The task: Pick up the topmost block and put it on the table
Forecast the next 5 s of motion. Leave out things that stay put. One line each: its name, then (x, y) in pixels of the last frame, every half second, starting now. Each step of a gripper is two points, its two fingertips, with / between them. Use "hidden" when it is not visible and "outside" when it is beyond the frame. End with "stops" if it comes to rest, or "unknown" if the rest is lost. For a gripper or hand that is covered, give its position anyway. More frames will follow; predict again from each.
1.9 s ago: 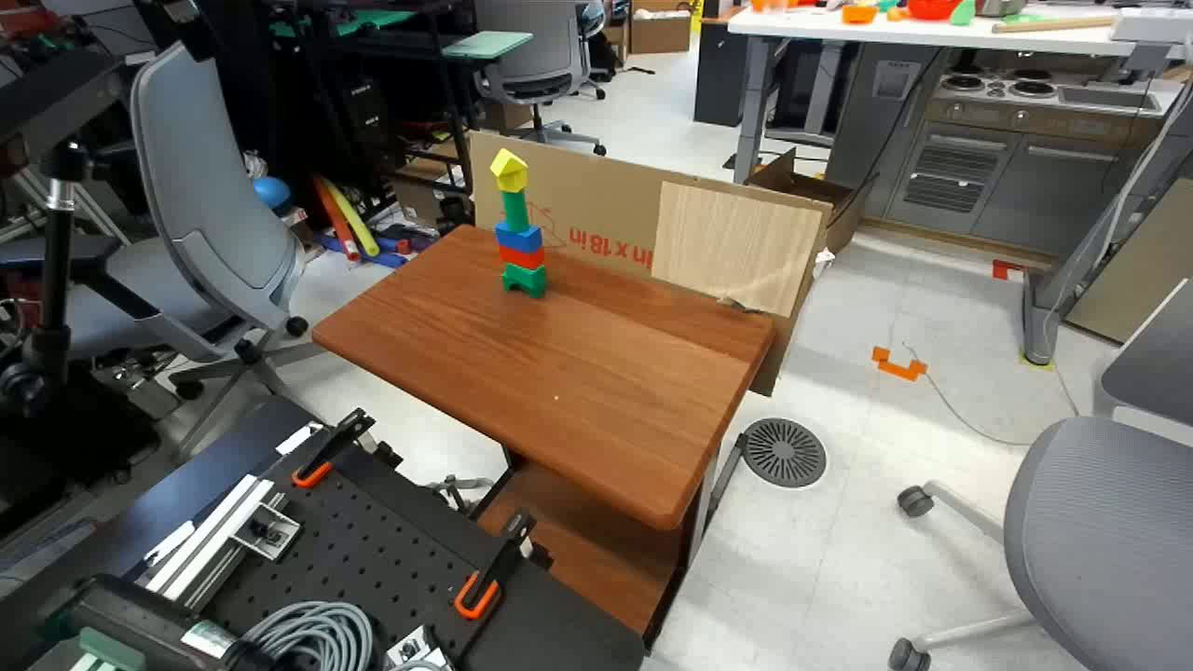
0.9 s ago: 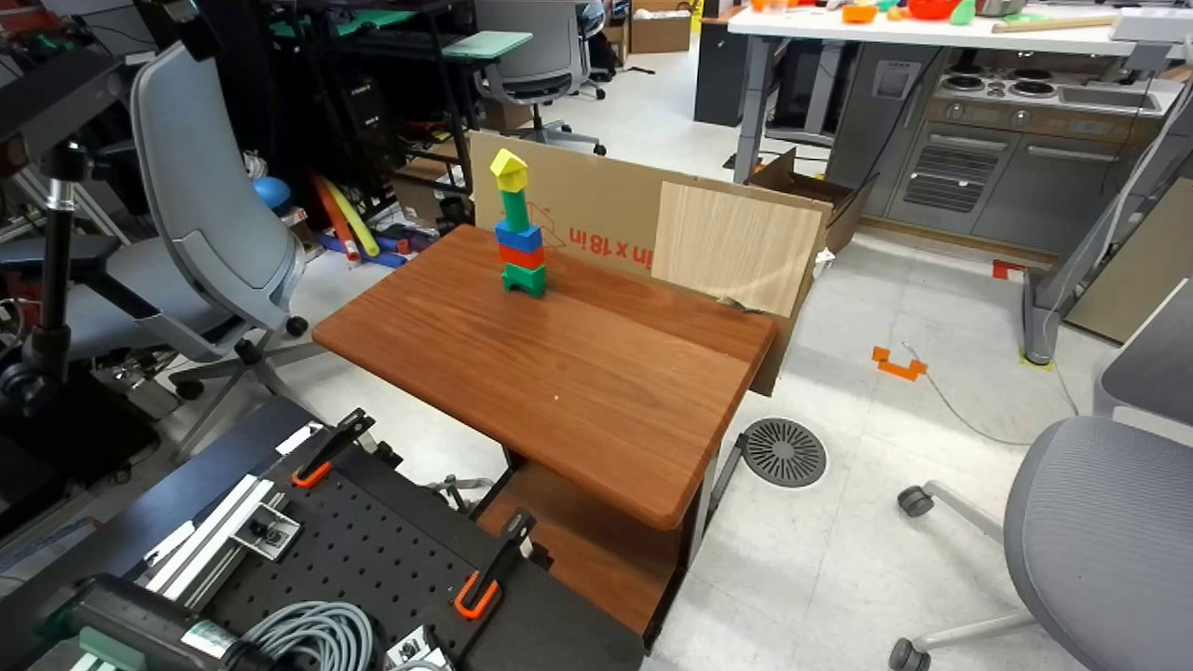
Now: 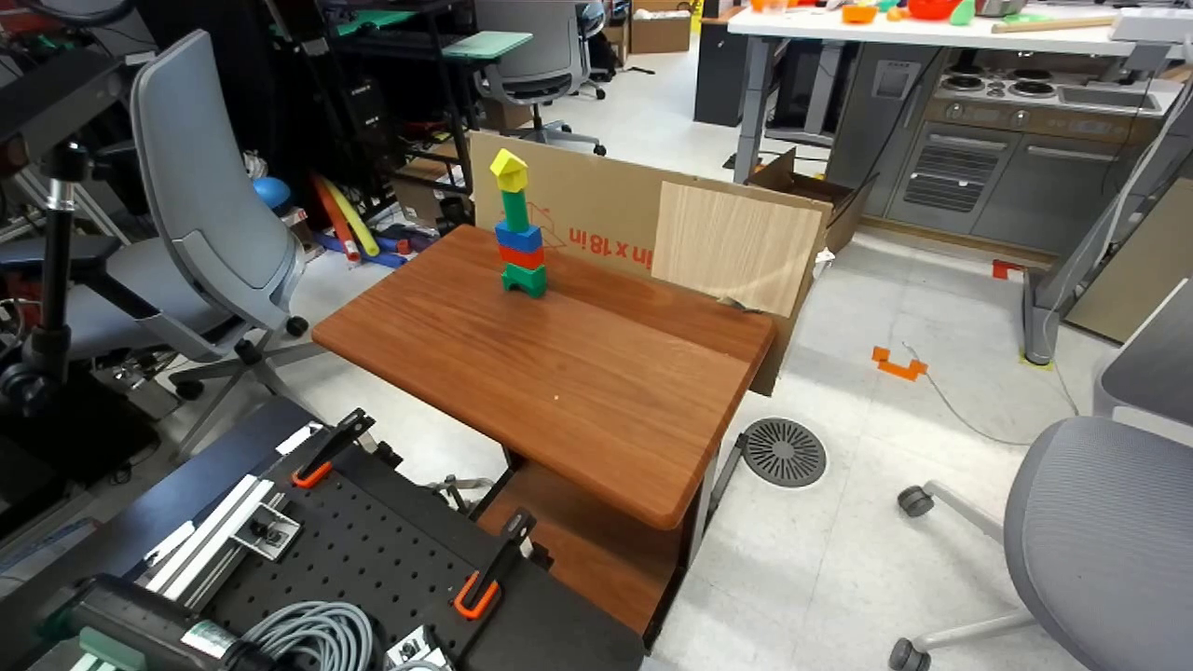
robot gripper: (317, 52)/(311, 28) (394, 49)/(382, 27) (462, 63)/(447, 39) (487, 86)/(470, 62) (496, 114)/(479, 89) (494, 138)/(477, 114) (501, 150)/(484, 126) (505, 162)/(488, 137) (507, 172)/(491, 155) (505, 171)/(493, 159) (486, 165)/(476, 156)

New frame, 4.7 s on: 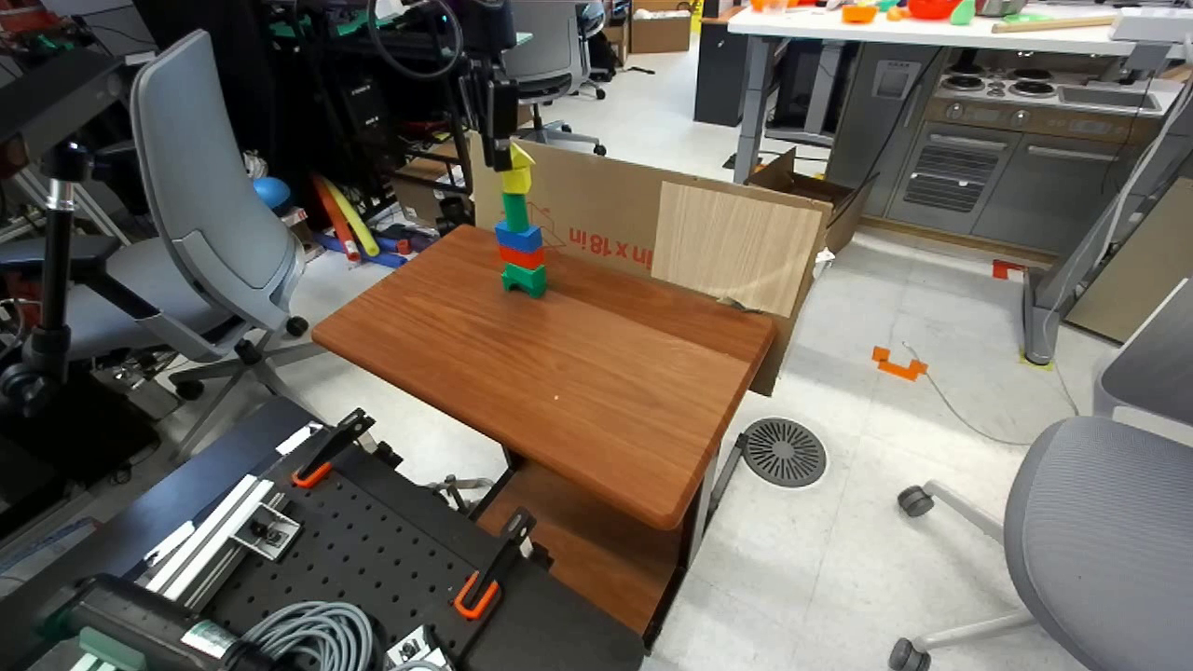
yellow triangular block: (515, 158) (481, 153) (448, 148) (442, 190) (452, 233) (451, 256) (447, 272) (444, 282) (444, 273) (444, 265) (445, 275)
robot gripper: (503, 168)/(494, 158) (470, 162)/(461, 154) (437, 157)/(428, 150) (431, 199)/(422, 192) (443, 242)/(432, 236) (444, 264)/(432, 259) (439, 279)/(427, 275) (437, 287)/(424, 284) (439, 279)/(425, 275) (441, 269)/(424, 268) (448, 265)/(417, 267)

